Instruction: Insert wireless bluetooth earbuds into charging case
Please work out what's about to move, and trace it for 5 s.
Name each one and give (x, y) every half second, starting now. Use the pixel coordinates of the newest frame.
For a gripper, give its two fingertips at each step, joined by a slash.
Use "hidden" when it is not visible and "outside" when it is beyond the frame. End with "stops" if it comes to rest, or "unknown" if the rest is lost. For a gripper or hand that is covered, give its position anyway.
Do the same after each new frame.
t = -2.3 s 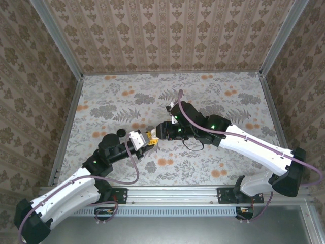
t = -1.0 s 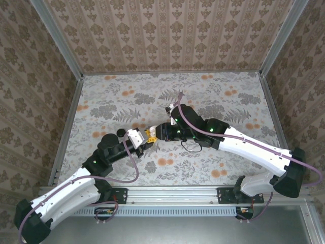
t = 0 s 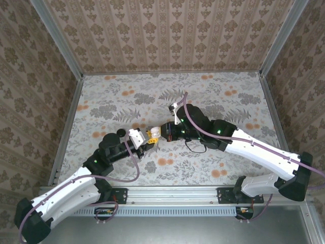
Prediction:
robot's left gripper: (156, 135)/(157, 137) (157, 135)/(158, 137) (159, 137)/(160, 139) (160, 137)/(161, 140) (161, 138)/(162, 140) (161, 139)/(162, 141) (161, 139)/(162, 141) (161, 139)/(162, 141) (160, 137)/(161, 140) (159, 134)/(160, 137) (158, 134)/(159, 136)
robot's right gripper: (160, 127)/(161, 127) (161, 126)/(161, 126) (160, 127)/(160, 127) (160, 131)/(160, 130) (158, 132)/(158, 131) (157, 131)/(157, 131) (159, 132)/(159, 131) (159, 132)/(159, 132) (160, 133)/(164, 127) (181, 115)/(189, 113) (202, 132)/(210, 134)

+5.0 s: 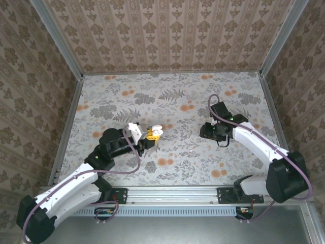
robot's right gripper: (202, 132)/(210, 134) (192, 143)/(196, 143) (193, 151)/(193, 151) (189, 151)/(190, 151) (185, 137)/(185, 137) (187, 137)/(193, 137) (185, 140)/(190, 141) (184, 145)/(190, 146) (183, 143)/(190, 143) stops

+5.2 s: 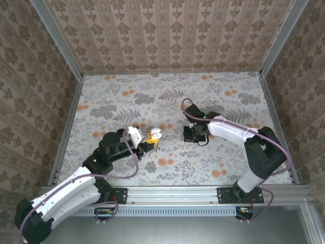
white charging case: (156, 134) (158, 131) (162, 128) stops
white earbud: (158, 135) (160, 133) (165, 129) (164, 127) (163, 127) (163, 126) (163, 126) (163, 126) hidden hidden (166, 127)
robot's left gripper: (156, 137)/(157, 139) (159, 134)/(160, 136) (163, 130)/(164, 132) stops
robot's right gripper: (186, 138)/(188, 138) (188, 125)/(189, 125) (181, 115)/(182, 115) (166, 117)/(166, 117) (165, 118)/(166, 118) (165, 120)/(165, 120) (165, 120)/(165, 120) (164, 121)/(164, 121) (163, 123)/(165, 123) (160, 125)/(167, 124) (169, 111)/(176, 111)

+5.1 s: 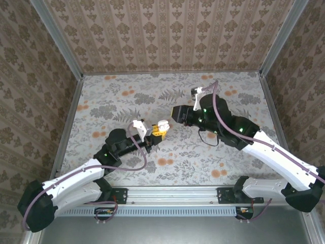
white charging case: (164, 126) (164, 125) (161, 121) (163, 124) (164, 125) (162, 122) hidden hidden hidden (163, 141) (163, 141)
robot's left gripper: (164, 129)/(165, 131) (168, 129)/(169, 131) (163, 123)/(164, 125) (164, 125)/(164, 127) (166, 128)/(167, 129) (163, 122)/(164, 123) (162, 134)/(164, 134) (163, 144)/(167, 145) (147, 134)/(157, 136) (108, 125)/(125, 123) (102, 123)/(119, 123)
robot's right gripper: (172, 108)/(179, 108) (157, 118)/(162, 119) (166, 121)/(170, 119) (171, 117)/(176, 116) (166, 121)/(169, 120) (169, 131)/(174, 130) (201, 123)/(219, 123) (219, 125)/(239, 127) (229, 121)/(249, 125) (226, 116)/(245, 119) (221, 114)/(239, 116)

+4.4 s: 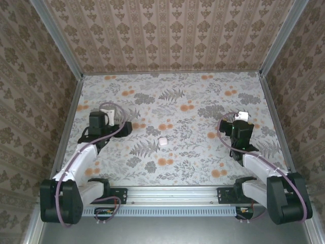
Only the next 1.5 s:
robot's left gripper: (114, 126)/(130, 125) (102, 125)/(119, 125) (103, 118)/(120, 119) (101, 114)/(118, 114)
robot's right gripper: (228, 118)/(246, 121) (222, 112)/(240, 114) (221, 110)/(239, 112) (221, 110)/(239, 112)

